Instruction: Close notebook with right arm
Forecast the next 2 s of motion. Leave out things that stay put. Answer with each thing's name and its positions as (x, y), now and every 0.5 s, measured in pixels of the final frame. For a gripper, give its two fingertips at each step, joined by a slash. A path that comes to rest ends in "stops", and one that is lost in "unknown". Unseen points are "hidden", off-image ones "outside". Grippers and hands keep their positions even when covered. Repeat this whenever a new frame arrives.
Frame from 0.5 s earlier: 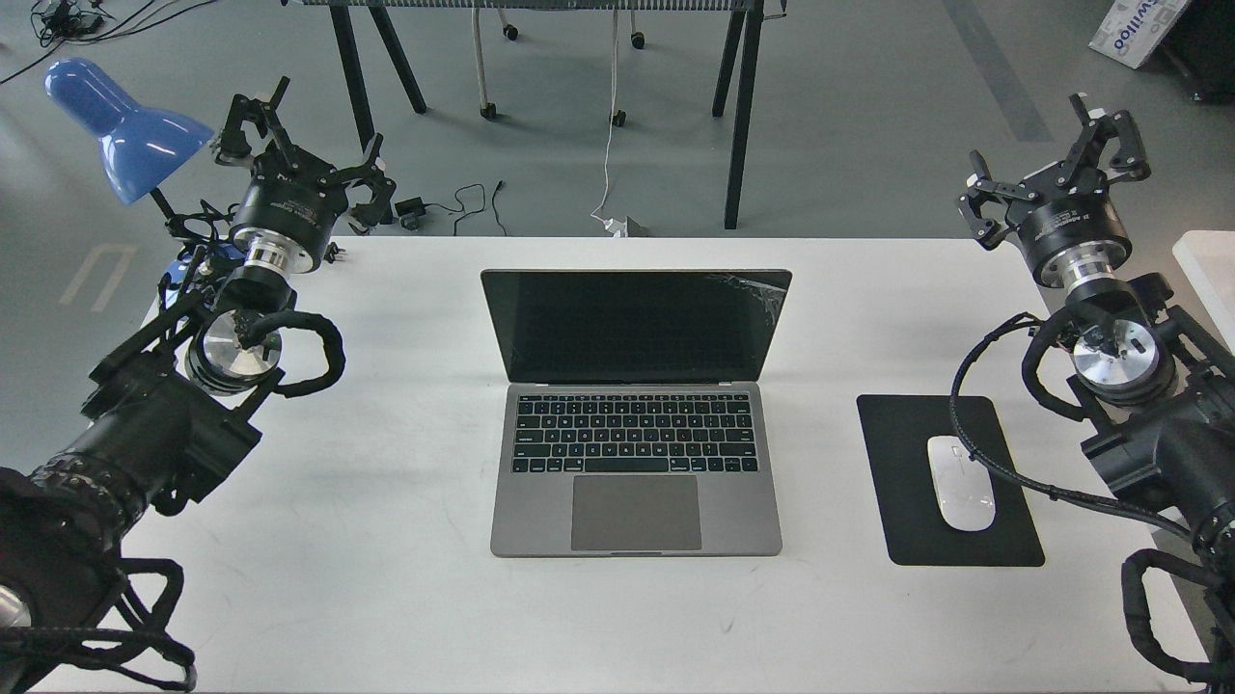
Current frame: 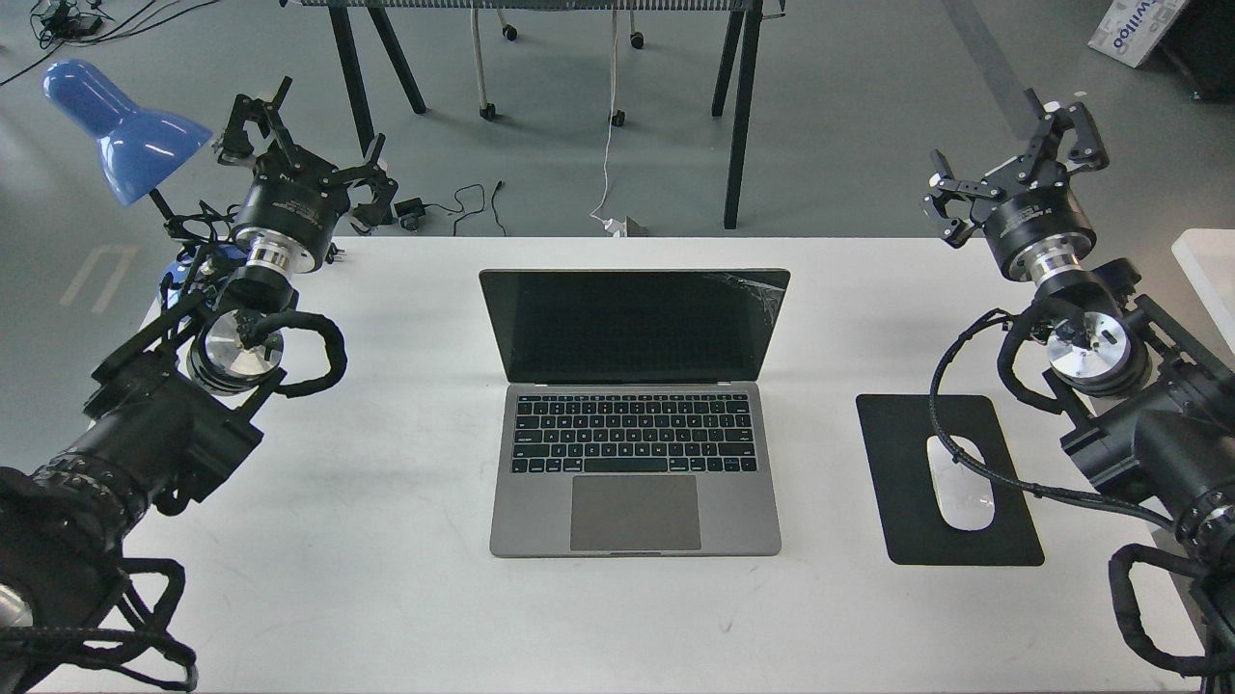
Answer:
grey laptop: (635, 413) (635, 413) (635, 459) stops
robot's right gripper: (1011, 89)/(926, 149) (806, 109)/(749, 180) (763, 218)/(725, 293) (723, 377)/(717, 449) (724, 395)/(724, 465)

